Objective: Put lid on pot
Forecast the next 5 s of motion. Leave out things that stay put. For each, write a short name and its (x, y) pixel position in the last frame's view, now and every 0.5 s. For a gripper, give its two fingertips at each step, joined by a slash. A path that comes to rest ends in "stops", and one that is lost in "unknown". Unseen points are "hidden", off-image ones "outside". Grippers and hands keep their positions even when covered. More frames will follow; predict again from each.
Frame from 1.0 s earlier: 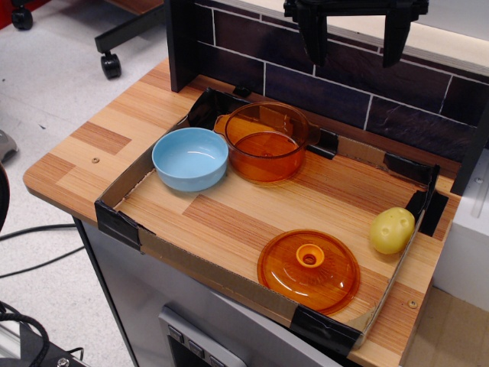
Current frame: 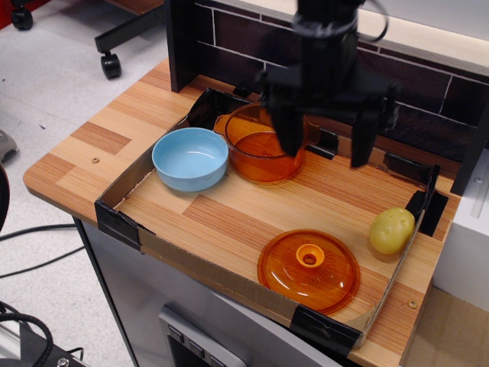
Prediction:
orange transparent pot lid: (309, 270) (309, 270) (309, 270) (308, 269) (307, 269) (304, 265) (294, 222) (283, 154) (265, 128) (268, 128) (271, 126)
black robot gripper: (291, 155)/(358, 167) (286, 189)/(352, 205) (282, 223)/(345, 243) (283, 243)/(337, 262) (288, 255)/(328, 269) (287, 257)/(319, 268) (278, 214)/(311, 221) (269, 149)/(303, 152) (250, 125)/(282, 125) (254, 122)/(285, 121) (258, 119)/(288, 119)

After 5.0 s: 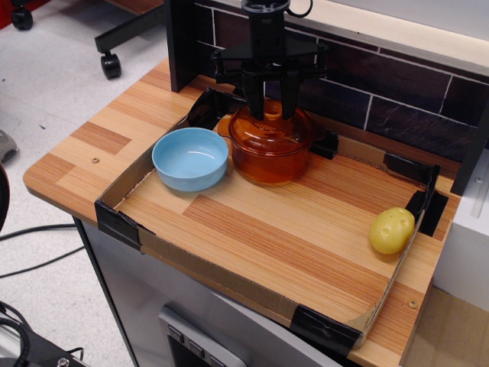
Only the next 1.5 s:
black robot gripper: (258, 119)/(288, 119) (245, 92)/(295, 91) (233, 65)/(295, 64) (223, 45)/(289, 45)

